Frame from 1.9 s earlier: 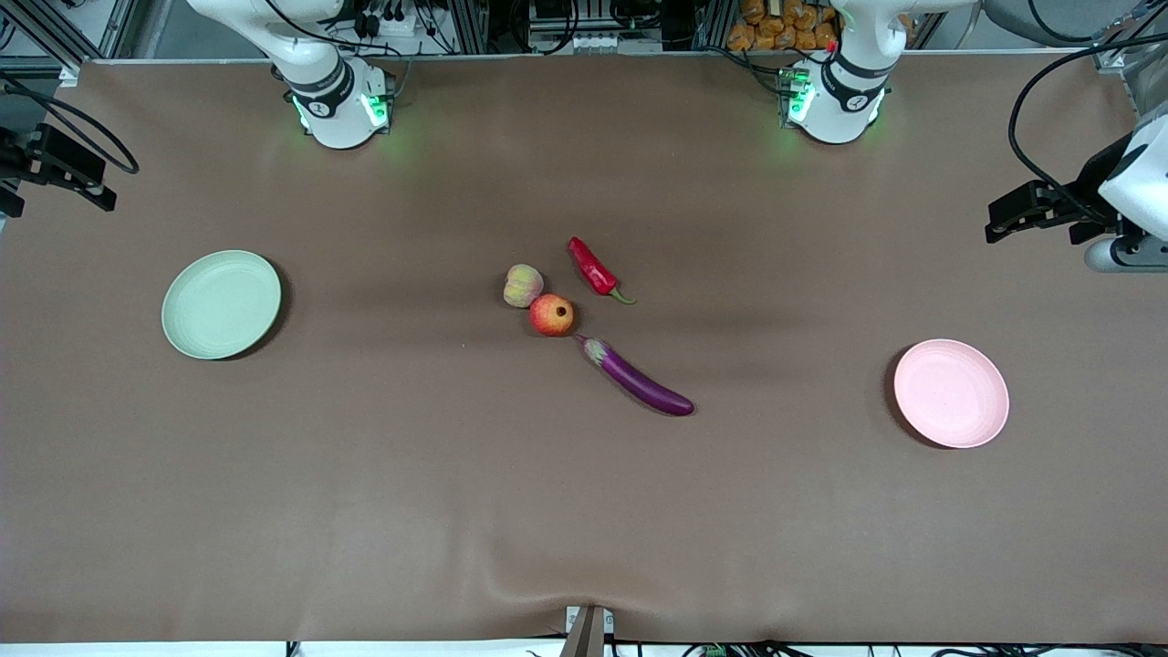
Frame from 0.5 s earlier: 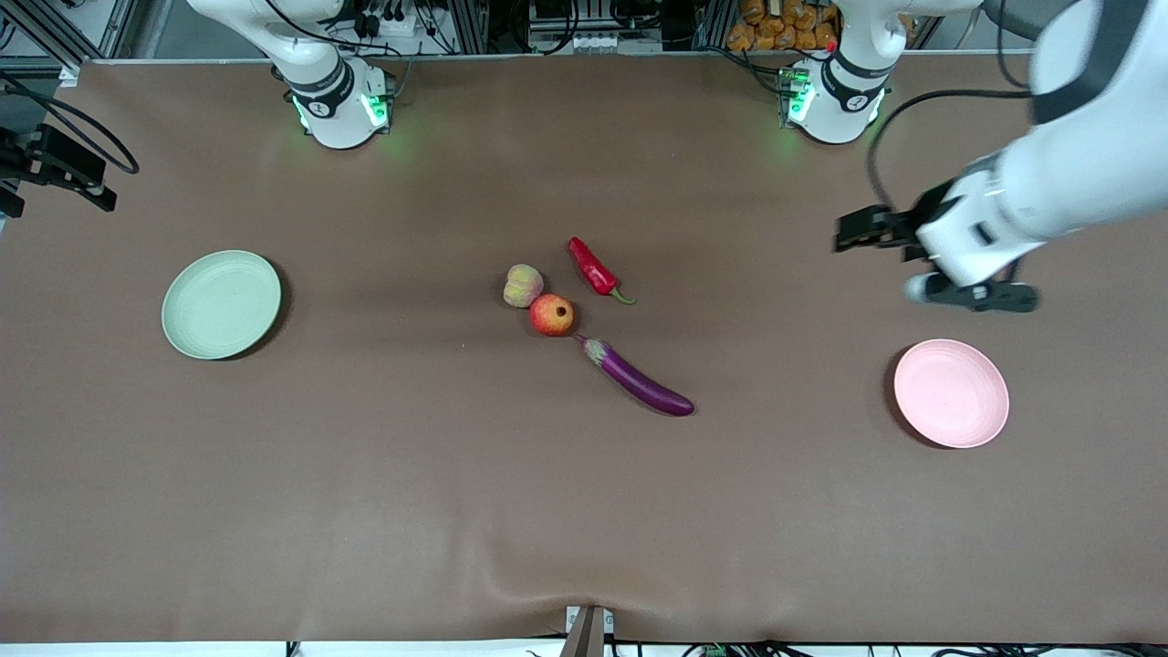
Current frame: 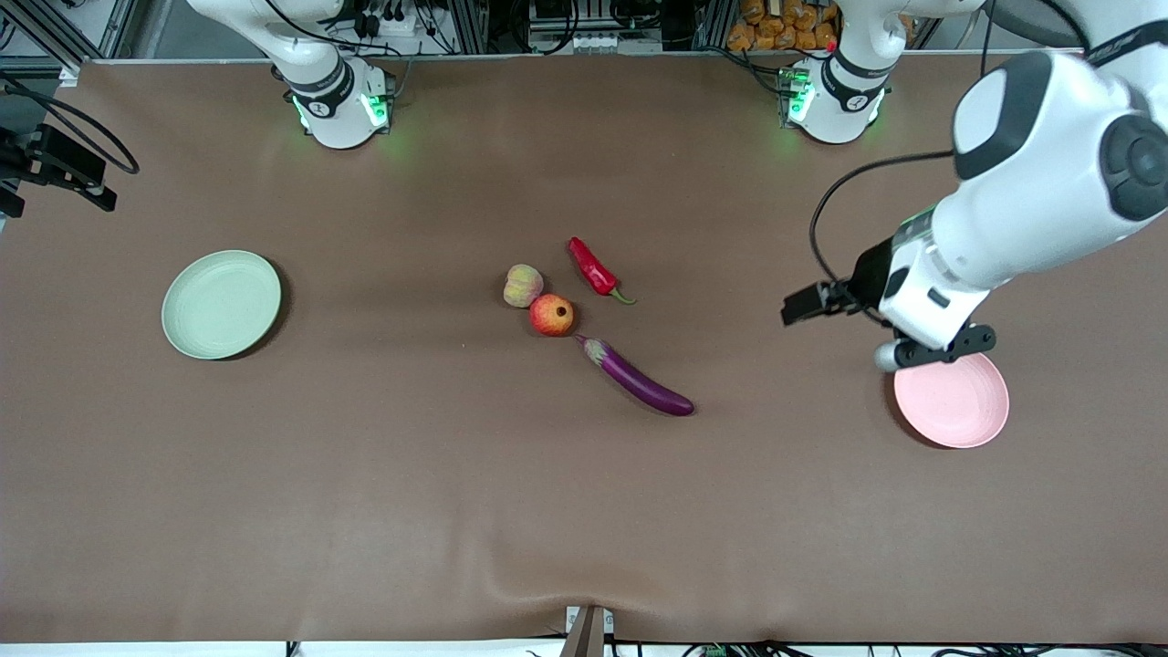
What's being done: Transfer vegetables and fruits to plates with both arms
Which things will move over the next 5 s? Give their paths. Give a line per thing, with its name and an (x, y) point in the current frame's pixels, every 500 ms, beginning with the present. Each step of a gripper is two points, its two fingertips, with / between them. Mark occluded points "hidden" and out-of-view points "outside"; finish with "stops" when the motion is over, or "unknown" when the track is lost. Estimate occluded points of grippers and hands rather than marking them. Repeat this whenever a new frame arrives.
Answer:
purple eggplant: (637, 380) (637, 380) (637, 380) (637, 380) (637, 380) (637, 380) (639, 385) (663, 400) (732, 389) (797, 350) (853, 310)
robot's left gripper: (785, 320)/(843, 309) (745, 388)/(791, 360) (676, 425)/(709, 387) (669, 413)/(695, 371) (662, 406)/(681, 362) (659, 409)/(679, 367) (657, 410)/(669, 382) (687, 434)/(693, 414) (768, 435)/(772, 412) (833, 378)/(845, 357) (875, 326)/(893, 309)
robot's right gripper: (25, 209)/(111, 204) (25, 210)/(111, 204) (25, 210)/(111, 204) (25, 210)/(111, 204) (25, 210)/(111, 204) (25, 210)/(111, 204) (25, 210)/(111, 204) (26, 210)/(111, 204) (29, 209)/(114, 203) (64, 236)/(142, 230) (120, 260)/(193, 249)

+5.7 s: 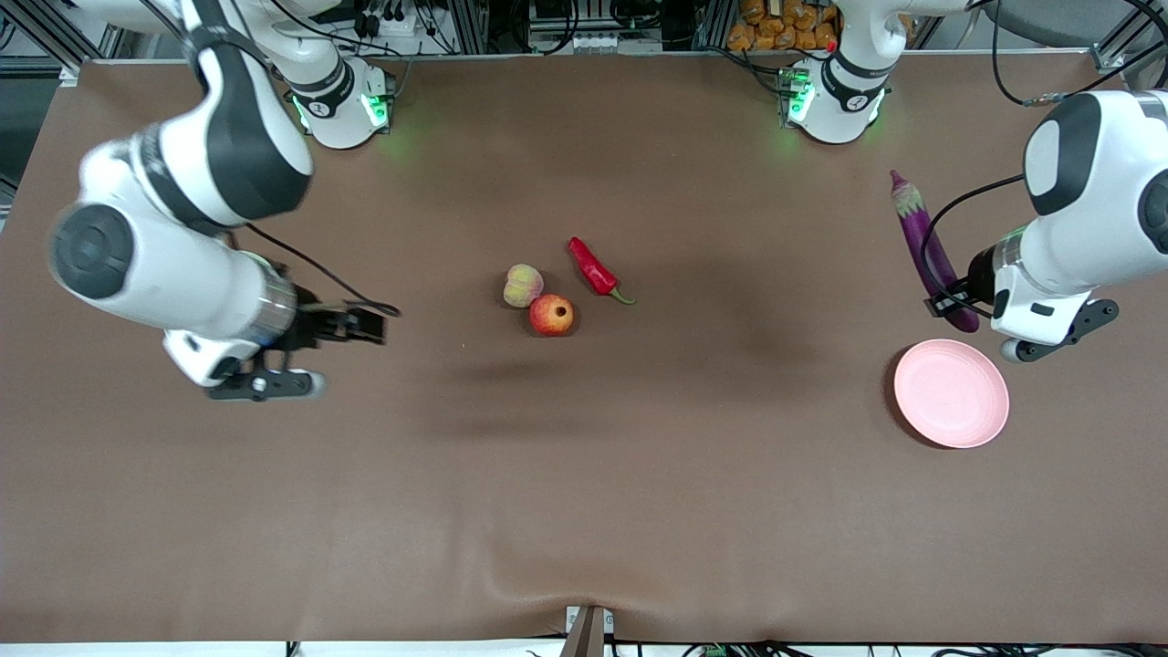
purple eggplant: (929, 256) (962, 253) (1022, 261) (1088, 276) (1110, 279) (1143, 269) (1155, 259) (1109, 304) (1064, 343) (1034, 382) (1011, 386)
red pomegranate: (551, 316) hidden hidden hidden (549, 317) (541, 321) (530, 325) (507, 327) (424, 335) (272, 338) (214, 311)
robot's left gripper: (931, 306)/(952, 295) (952, 300)/(977, 292) (1006, 313)/(1033, 305) (1100, 336)/(1130, 325) (1118, 340)/(1150, 329) (1166, 339)/outside outside (1120, 361)/(1155, 352) (1061, 402)/(1091, 397) (1031, 436)/(1058, 432) (1003, 434)/(1027, 430)
robot's right gripper: (314, 341)/(374, 336) (483, 336)/(537, 342) (547, 313)/(593, 315) (555, 306)/(578, 306) (555, 311)/(572, 311) (529, 322)/(566, 322) (505, 330)/(549, 327) (494, 330)/(535, 326) (407, 357)/(457, 343) (235, 349)/(294, 339) (183, 313)/(236, 302)

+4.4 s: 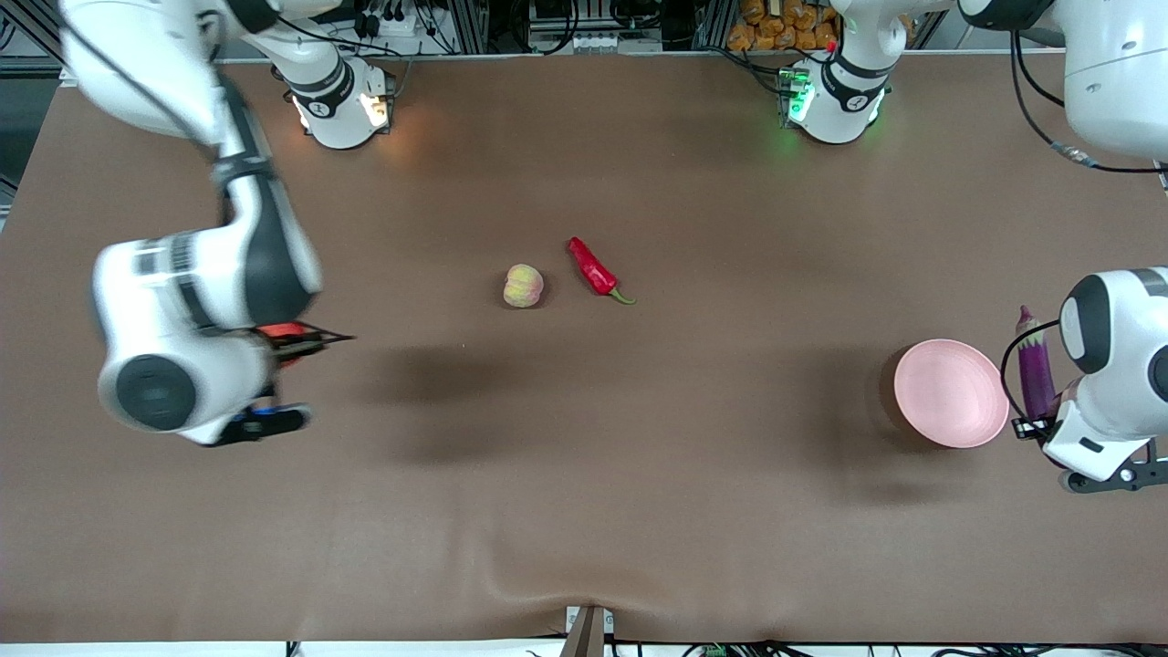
purple eggplant: (1037, 381) (1013, 387) (995, 384) (982, 391) (973, 392) (963, 393) stops
red pomegranate: (279, 341) (220, 315) (182, 283) (194, 275) (204, 272) (215, 269) (220, 267) (206, 270) (212, 266) stops
pale yellow peach: (524, 285) (524, 285) (524, 285) (524, 285) (524, 285) (524, 285) (524, 285) (524, 285) (521, 286) (483, 300) (445, 315)
robot's left gripper: (1035, 434)/(1061, 429) (1008, 436)/(1032, 431) (991, 431)/(1014, 428) (975, 435)/(996, 432) (961, 435)/(995, 431) (954, 443)/(1011, 437) (930, 412)/(990, 408) (840, 388)/(893, 374) (785, 378)/(830, 352) (778, 369)/(821, 338) (827, 358)/(867, 315)
robot's right gripper: (252, 351)/(311, 340) (190, 320)/(244, 310) (155, 289)/(201, 280) (166, 281)/(208, 274) (179, 286)/(218, 280) (167, 315)/(209, 300) (317, 313)/(370, 312) (439, 289)/(489, 302) (496, 279)/(540, 296) (493, 279)/(537, 296) (501, 285)/(532, 296)

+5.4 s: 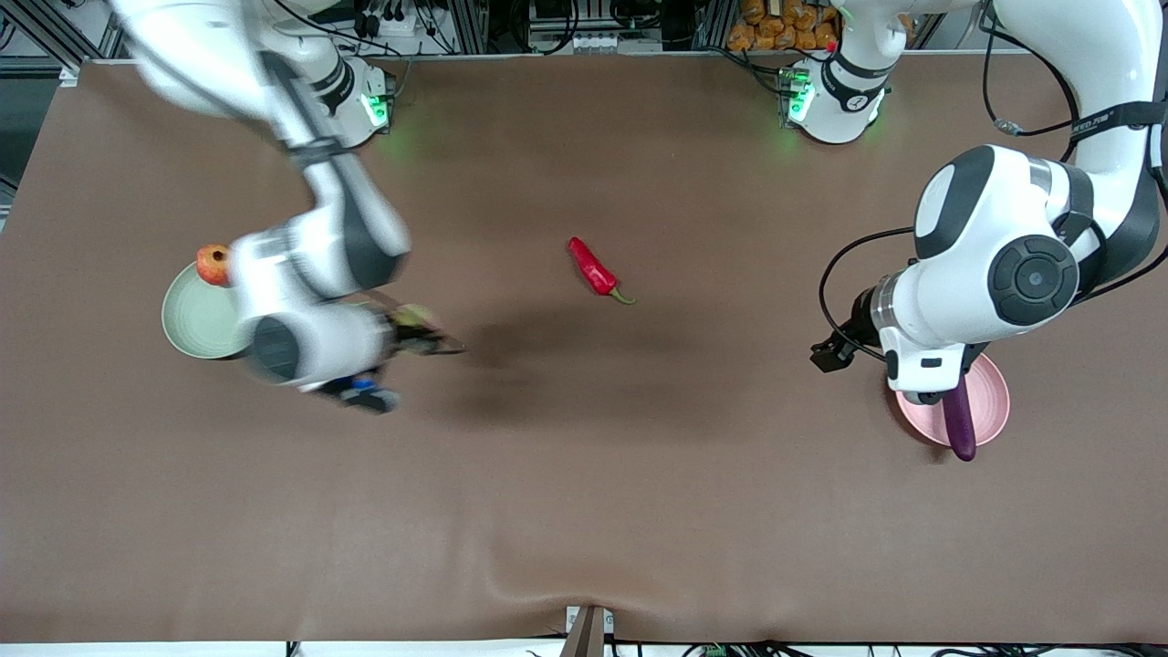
pale yellow peach: (411, 328) (301, 330) (206, 332) (213, 326) (238, 321) stops
red chili pepper: (595, 270) (595, 270) (595, 270) hidden hidden hidden (597, 271) (623, 287) (683, 318) (825, 362) (949, 379)
robot's left gripper: (818, 351)/(857, 306) (712, 326)/(752, 287) (657, 331)/(693, 293) (577, 303)/(609, 268) (565, 297)/(596, 263) (569, 284)/(599, 252) (578, 279)/(605, 250) (593, 281)/(604, 269) (662, 321)/(671, 306) (833, 380)/(844, 364) (944, 390)/(961, 378)
robot's right gripper: (389, 325)/(426, 336) (221, 344)/(258, 344) (192, 332)/(225, 330) (199, 323)/(229, 321) (200, 321)/(241, 317) (161, 362)/(211, 352) (115, 378)/(179, 358) (75, 320)/(149, 312) (26, 236)/(108, 234) (48, 201)/(130, 200) (40, 206)/(124, 205)

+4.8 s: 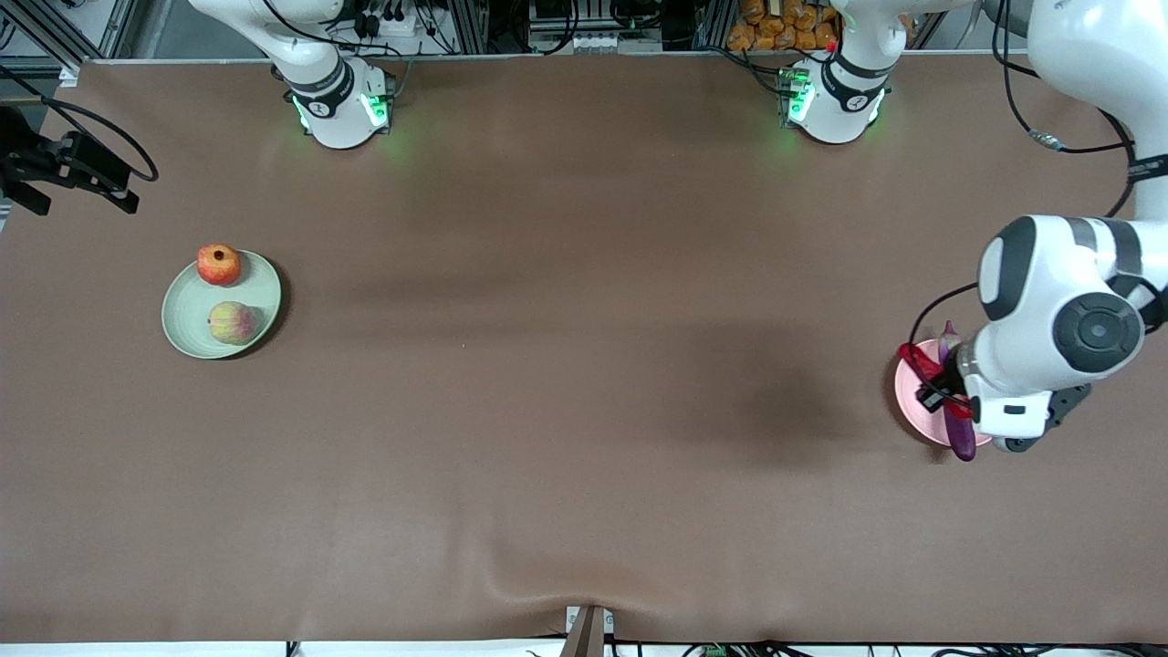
red chili pepper: (938, 381) (948, 386) (951, 403) (939, 401) (926, 398) stops
robot's left gripper: (925, 390)/(940, 376) (942, 396)/(961, 387) (942, 413)/(962, 409) (920, 400)/(939, 397) (916, 398)/(936, 394) (915, 410)/(971, 398) (921, 372)/(985, 351) (948, 310)/(1020, 292) (994, 255)/(1070, 245) (998, 219)/(1080, 219) (1004, 210)/(1087, 209)
robot's right gripper: (51, 207)/(133, 206) (26, 204)/(111, 204) (21, 203)/(107, 204) (33, 204)/(112, 203) stops

